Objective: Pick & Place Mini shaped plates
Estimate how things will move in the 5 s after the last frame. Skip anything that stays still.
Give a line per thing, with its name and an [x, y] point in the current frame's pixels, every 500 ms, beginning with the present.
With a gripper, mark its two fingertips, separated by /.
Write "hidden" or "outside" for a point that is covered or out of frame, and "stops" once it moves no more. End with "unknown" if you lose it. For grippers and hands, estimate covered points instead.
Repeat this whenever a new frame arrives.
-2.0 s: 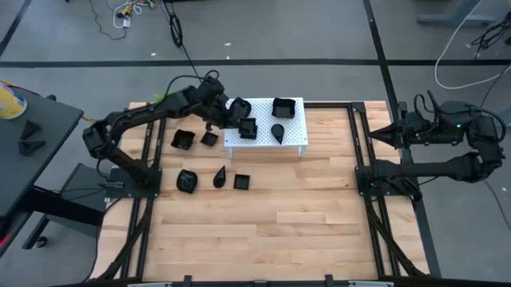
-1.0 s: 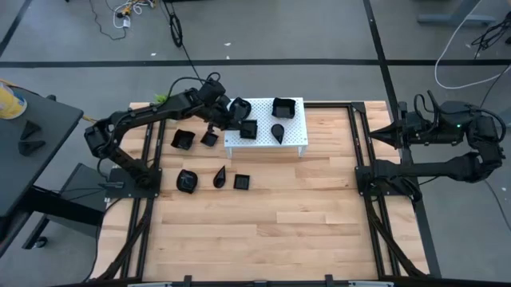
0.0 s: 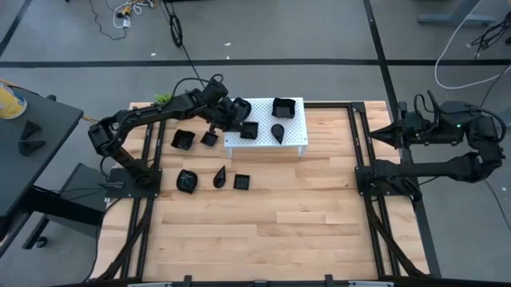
robot's left gripper: [245, 130]/[245, 129] [244, 129]/[244, 129] [243, 129]/[244, 129] [244, 129]/[246, 129] [245, 130]/[247, 129] [251, 160]/[253, 161] [240, 177]/[243, 177] [233, 179]/[237, 180] stops

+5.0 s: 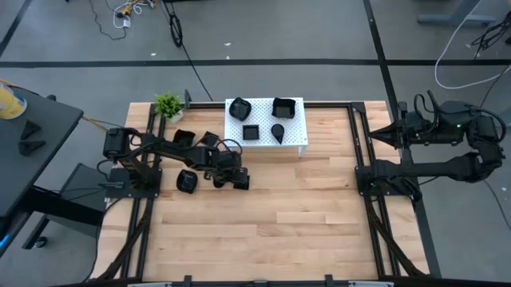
black square mini plate: [241, 182] [241, 182] [241, 182] [241, 182] [242, 182] [247, 180] [253, 177] [254, 169] [250, 151] [251, 137] [251, 134]
robot's left gripper: [234, 179]/[241, 180] [234, 180]/[241, 181] [237, 180]/[242, 181] [238, 182]/[240, 182] [239, 182]/[239, 182] [242, 181]/[242, 181] [253, 180]/[254, 180] [249, 168]/[249, 168] [245, 153]/[246, 153] [244, 129]/[244, 129] [247, 126]/[248, 126]

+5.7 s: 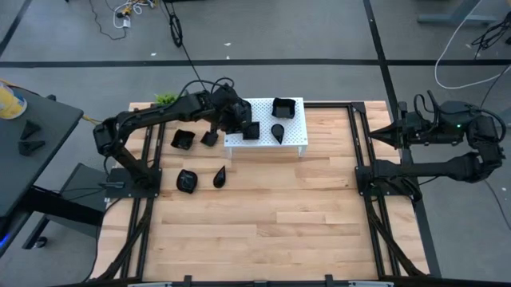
robot's left gripper: [247, 130]/[247, 130] [245, 132]/[245, 132] [245, 132]/[245, 132] [245, 131]/[246, 131] [245, 131]/[247, 130] [245, 133]/[249, 131] [241, 135]/[245, 135] [234, 145]/[238, 145] [226, 172]/[231, 174] [213, 180]/[217, 182] [214, 175]/[217, 177]

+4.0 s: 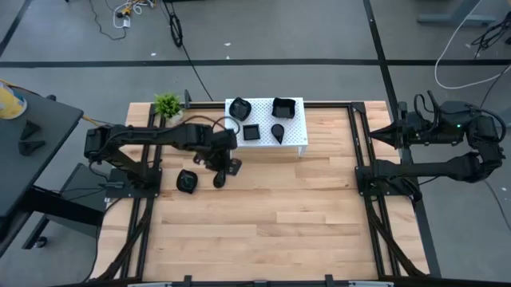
robot's left gripper: [226, 172]/[231, 174] [213, 180]/[217, 182] [214, 175]/[217, 177] [222, 173]/[223, 178] [238, 167]/[235, 172] [238, 174]/[233, 176] [229, 178]/[224, 179] [233, 173]/[228, 174] [232, 174]/[227, 174] [233, 171]/[228, 171] [231, 175]/[226, 175]

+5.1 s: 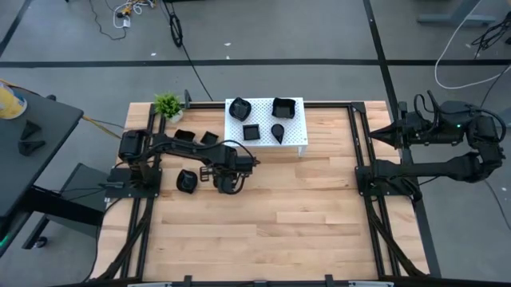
black teardrop mini plate: [220, 178] [220, 178] [220, 178] [220, 178] [220, 178] [221, 178] [223, 179] [226, 180] [231, 182] [247, 183] [270, 162]
robot's left gripper: [231, 176]/[226, 177] [233, 173]/[228, 173] [230, 173]/[225, 173] [231, 173]/[226, 174] [229, 173]/[225, 173] [228, 173]/[228, 173] [229, 172]/[228, 172] [231, 173]/[231, 173] [235, 173]/[234, 173] [249, 176]/[248, 177] [272, 155]/[272, 155]

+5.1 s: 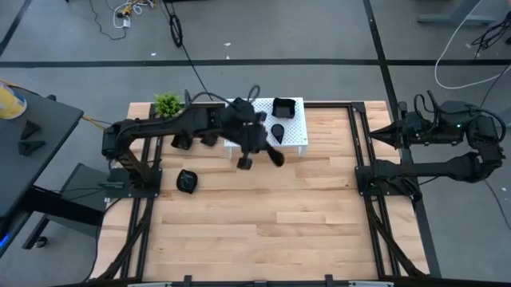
black teardrop mini plate: [275, 156] [284, 130] [289, 110] [290, 110] [290, 112] [285, 116] [280, 120] [278, 123] [277, 126] [277, 129] [277, 131]
robot's left gripper: [274, 148]/[274, 149] [280, 125]/[280, 125] [283, 112]/[283, 112] [292, 116]/[292, 116] [286, 117]/[286, 117] [284, 123]/[284, 123] [280, 125]/[280, 125] [272, 127]/[272, 127] [274, 130]/[274, 130] [277, 135]/[277, 135] [276, 135]/[276, 135]

